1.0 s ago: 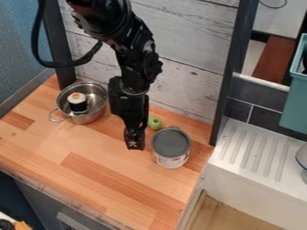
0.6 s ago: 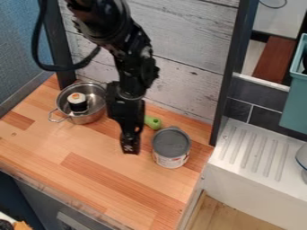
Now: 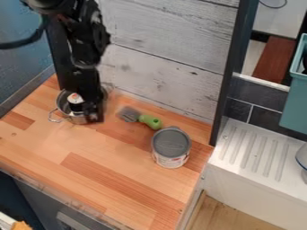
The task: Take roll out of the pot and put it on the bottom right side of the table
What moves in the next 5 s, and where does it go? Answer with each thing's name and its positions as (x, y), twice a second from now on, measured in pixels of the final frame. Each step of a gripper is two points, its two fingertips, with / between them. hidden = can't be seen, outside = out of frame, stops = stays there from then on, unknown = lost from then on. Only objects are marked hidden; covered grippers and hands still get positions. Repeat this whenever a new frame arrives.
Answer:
sushi roll: (78, 103) (78, 103) (78, 103) (78, 103) (75, 102) (72, 92) (100, 99) (135, 145) (156, 186) (160, 192) (161, 190)
black robot gripper: (94, 121)/(97, 111) (79, 109)/(83, 96) (75, 106)/(81, 93) (80, 110)/(78, 96) (79, 110)/(75, 99) (77, 99)/(72, 89) (106, 106)/(99, 97) (142, 158)/(135, 143) (165, 204)/(156, 189) (168, 209)/(160, 194) (167, 200)/(161, 187)

